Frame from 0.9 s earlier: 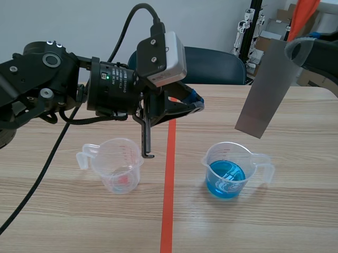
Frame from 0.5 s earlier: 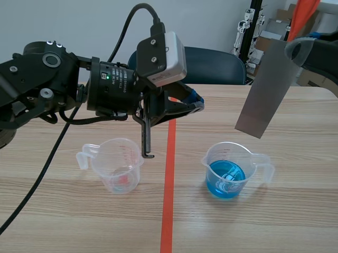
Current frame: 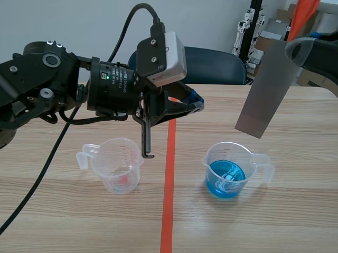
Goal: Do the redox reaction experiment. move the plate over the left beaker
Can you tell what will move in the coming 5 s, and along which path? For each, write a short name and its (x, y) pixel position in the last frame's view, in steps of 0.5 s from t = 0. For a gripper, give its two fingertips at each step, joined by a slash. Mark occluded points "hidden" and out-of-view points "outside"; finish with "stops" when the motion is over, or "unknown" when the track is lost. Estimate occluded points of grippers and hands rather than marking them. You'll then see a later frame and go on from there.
metal plate with orange strap: (270, 82) (270, 82) (262, 83) (250, 86) (236, 72) (203, 68) (170, 73) (145, 77) (120, 81) (100, 83) (87, 82)
robot's left gripper: (200, 108)/(200, 108) (200, 108)/(200, 108) (184, 103)/(184, 103) (140, 120)/(140, 120) (103, 138)/(103, 138) (78, 172)/(78, 172) (38, 230)/(38, 230) (36, 239)/(36, 239) (31, 238)/(31, 238) (11, 226)/(21, 232) (1, 215)/(49, 241)
robot's right gripper: (297, 44)/(297, 43) (297, 44)/(297, 43) (292, 43)/(292, 42) (266, 51)/(266, 51) (252, 36)/(252, 36) (210, 34)/(211, 33) (173, 41)/(174, 40) (143, 48)/(144, 47) (113, 45)/(114, 45) (90, 45)/(90, 45) (75, 40)/(76, 40)

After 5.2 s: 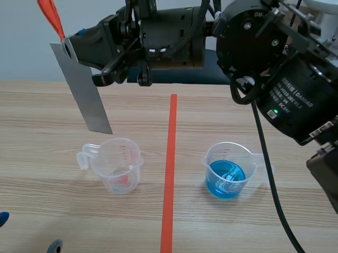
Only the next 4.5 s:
metal plate with orange strap: (81, 82) (76, 90) stops
robot's left gripper: (8, 219)/(54, 244) (12, 222)/(56, 248) (1, 237)/outside stops
robot's right gripper: (72, 44)/(73, 43) (66, 52)/(67, 52) stops

